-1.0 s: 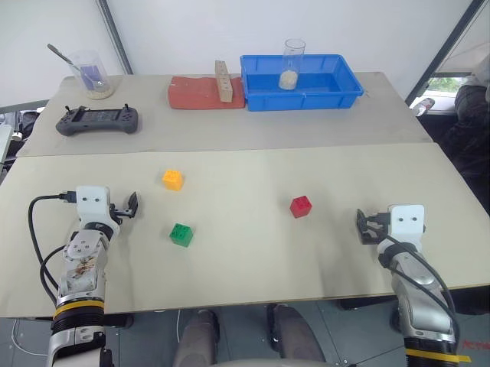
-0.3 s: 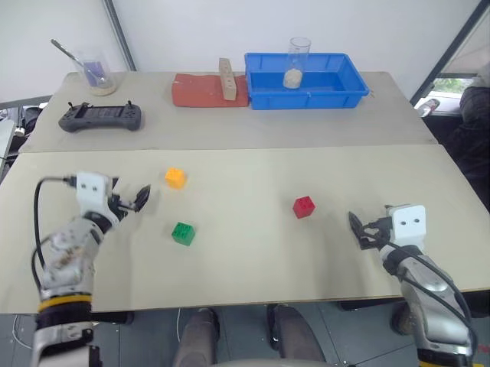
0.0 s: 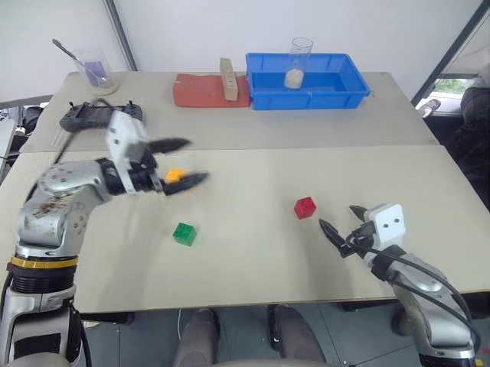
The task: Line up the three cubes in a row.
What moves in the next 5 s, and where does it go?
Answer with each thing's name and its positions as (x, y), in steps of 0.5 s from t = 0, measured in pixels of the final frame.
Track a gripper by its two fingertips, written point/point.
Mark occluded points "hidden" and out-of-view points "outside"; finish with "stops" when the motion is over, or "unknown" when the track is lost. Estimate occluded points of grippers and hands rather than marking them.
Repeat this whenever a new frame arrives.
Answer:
red cube: (304, 207) (305, 207) (301, 205) (270, 208) (266, 238) stops
green cube: (184, 234) (184, 234) (184, 234) (184, 234) (184, 234) (184, 234) (186, 233) (190, 232) (210, 232) (219, 233) (228, 234)
left gripper: (209, 174)/(191, 141) (241, 227)/(244, 183) (237, 218)/(236, 176) (215, 235)/(210, 195) (206, 266)/(198, 223) (201, 249)/(182, 218) (194, 241)/(171, 222) (198, 238)/(181, 226) (217, 240)/(204, 226) (224, 242)/(215, 226) (231, 244)/(226, 225)
right gripper: (318, 219)/(349, 206) (294, 213)/(321, 204) (292, 210)/(309, 204) (264, 219)/(274, 203) (265, 248)/(269, 228) (271, 243)/(269, 211) (262, 233)/(264, 195) (260, 231)/(262, 191) (264, 231)/(266, 189) (271, 234)/(274, 191) (278, 236)/(282, 194)

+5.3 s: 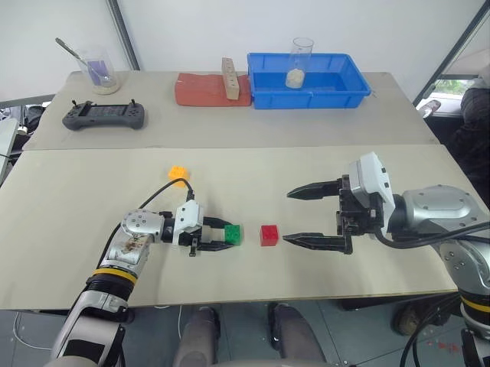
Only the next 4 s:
yellow cube: (179, 177) (179, 177) (181, 176) (184, 175) (186, 173) (194, 183) (201, 217) (201, 235) (199, 236)
left gripper: (235, 245)/(233, 225) (221, 230)/(215, 198) (212, 209)/(199, 185) (203, 190)/(186, 176) (195, 173)/(177, 169) (200, 185)/(187, 178) (205, 222)/(197, 207) (204, 242)/(198, 224) (201, 243)/(196, 224)
right gripper: (283, 238)/(286, 196) (273, 227)/(278, 184) (264, 213)/(272, 171) (256, 200)/(266, 157) (250, 189)/(262, 146) (254, 194)/(264, 150) (255, 201)/(262, 156) (254, 206)/(260, 160) (255, 208)/(262, 164)

